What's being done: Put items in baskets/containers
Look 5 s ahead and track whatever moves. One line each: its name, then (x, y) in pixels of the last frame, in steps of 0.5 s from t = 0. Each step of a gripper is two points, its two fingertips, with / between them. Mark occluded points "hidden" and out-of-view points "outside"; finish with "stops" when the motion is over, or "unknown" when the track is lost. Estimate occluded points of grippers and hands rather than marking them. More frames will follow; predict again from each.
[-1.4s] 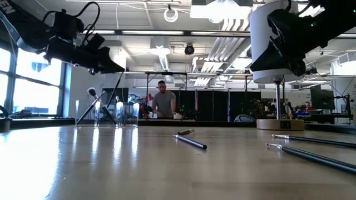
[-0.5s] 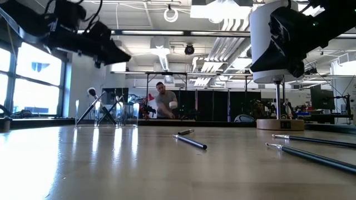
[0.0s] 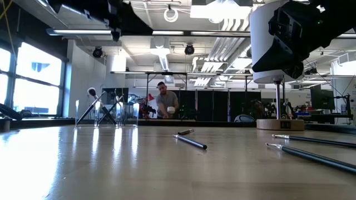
thin black makeup brush: (315, 141) (315, 141) (315, 141) (315, 141) (316, 141) (289, 135) (193, 90) (147, 69) (127, 80) (127, 101) (124, 107)
robot's left gripper: (152, 32)/(152, 32) (116, 76)/(116, 75) (47, 87)/(47, 87) (19, 72)/(19, 72) (25, 68)/(25, 68) (23, 72)/(23, 72) (27, 73)/(27, 73) (30, 68)/(30, 68) (33, 66)/(33, 66) (46, 63)/(46, 63) (48, 62)/(48, 62)
robot's right gripper: (253, 70)/(253, 70) (252, 69)/(252, 69) (276, 105)/(277, 105) (273, 128)/(279, 128) (276, 141)/(280, 141) (243, 126)/(243, 126) (179, 67)/(179, 67) (140, 39)/(140, 39) (116, 55)/(116, 55) (125, 82)/(126, 83) (146, 73)/(149, 74)

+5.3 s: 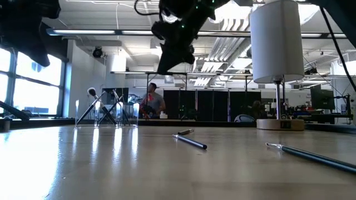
thin black makeup brush: (190, 142) (190, 142) (190, 142) (191, 142) (191, 142) (184, 133) (178, 125) (171, 116) (162, 91) (149, 73) (123, 82)
robot's left gripper: (49, 62)/(50, 61) (75, 67)/(79, 61) (149, 91)/(162, 85) (169, 127)/(184, 123) (166, 135)/(182, 132) (164, 136)/(176, 134) (165, 136)/(165, 136) (175, 101)/(175, 101) (189, 45)/(189, 45) (158, 46)/(158, 46) (126, 50)/(126, 50)
robot's right gripper: (159, 73)/(159, 73) (236, 88)/(236, 88) (314, 106)/(314, 106) (325, 102)/(325, 102) (324, 101)/(324, 101) (324, 101)/(324, 101) (323, 100)/(323, 100) (319, 99)/(319, 99) (306, 90)/(306, 90) (279, 74)/(279, 74) (250, 74)/(250, 74)

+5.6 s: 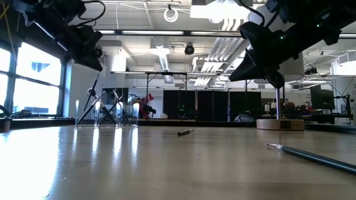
thin black makeup brush: (92, 92) (89, 103) (88, 107) stops
thick black makeup brush: hidden hidden hidden hidden hidden hidden hidden hidden hidden (164, 60) (135, 62)
robot's left gripper: (102, 68)/(102, 68) (95, 81)/(98, 79) (124, 42)/(126, 38) (134, 64)/(134, 63) (111, 69)/(111, 69) (83, 79)/(83, 79) (81, 79)/(81, 79) (80, 79)/(80, 79) (80, 79)/(80, 79) (66, 83)/(65, 83) (78, 71)/(78, 71)
robot's right gripper: (229, 80)/(229, 80) (228, 79)/(228, 79) (228, 78)/(228, 78) (228, 76)/(228, 76) (259, 62)/(259, 62) outside outside outside (265, 99)/(266, 99) (164, 39)/(164, 39) (139, 42)/(139, 42)

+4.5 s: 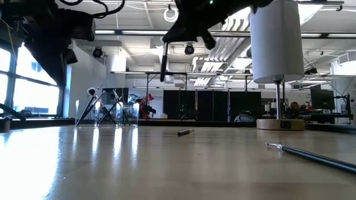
thick black makeup brush: (164, 60) (135, 62) (131, 94) (132, 104) (129, 107) stops
black makeup brush: (186, 132) (186, 132) (186, 132) (186, 132) (186, 132) (186, 132) (186, 132) (186, 132) (186, 132) (179, 131) (171, 130)
robot's left gripper: (66, 83)/(65, 83) (78, 71)/(78, 71) (81, 71)/(81, 71) (83, 70)/(83, 70) (88, 69)/(90, 66) (119, 51)/(122, 44) (162, 78)/(169, 75) (189, 102)/(198, 100) (187, 128)/(197, 127) (188, 132)/(194, 132) (185, 132)/(185, 132)
robot's right gripper: (164, 39)/(164, 39) (139, 42)/(139, 42) (128, 73)/(129, 74) (138, 77)/(142, 77) (181, 79)/(183, 80) (242, 87)/(242, 87) (323, 91)/(323, 92) (331, 97)/(331, 97) (332, 97)/(332, 97) (331, 95)/(331, 95) (328, 94)/(328, 94)

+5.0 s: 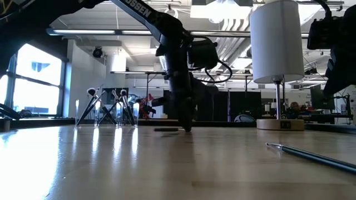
black makeup brush: (171, 130) (171, 103) (135, 80) (112, 76) (100, 85) (93, 100) (91, 107) stops
robot's left gripper: (185, 132)/(185, 132) (189, 100)/(190, 100) (151, 62)/(151, 62) (120, 51)/(120, 51) (114, 65)/(114, 65) (106, 77)/(106, 77) (106, 73)/(110, 72) (136, 44)/(140, 41) (154, 58)/(155, 58) (147, 70)/(147, 70) (139, 79)/(139, 79)
robot's right gripper: (328, 94)/(328, 94) (321, 90)/(321, 90) (298, 81)/(298, 81) (264, 70)/(264, 70) (253, 69)/(253, 69) (252, 71)/(252, 71) (252, 72)/(252, 72) (252, 72)/(252, 72) (254, 73)/(254, 73) (326, 104)/(326, 104) outside

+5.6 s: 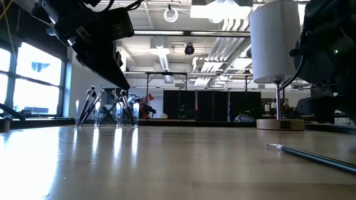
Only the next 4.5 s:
black makeup brush: hidden hidden hidden hidden (304, 139) (312, 139) (322, 138) (330, 137) (333, 137) (335, 137)
robot's left gripper: (128, 86)/(128, 86) (123, 89)/(123, 89) (122, 90)/(122, 90) (118, 92)/(118, 92) (118, 93)/(118, 93) (114, 94)/(114, 94) (114, 94)/(114, 94) (116, 93)/(116, 92) (125, 88)/(125, 88) (125, 80)/(125, 80)
robot's right gripper: outside outside outside outside (295, 143)/(296, 143) (291, 140)/(295, 141) (273, 117)/(280, 119) (289, 117)/(295, 116) (315, 141)/(321, 140) (309, 139)/(310, 139)

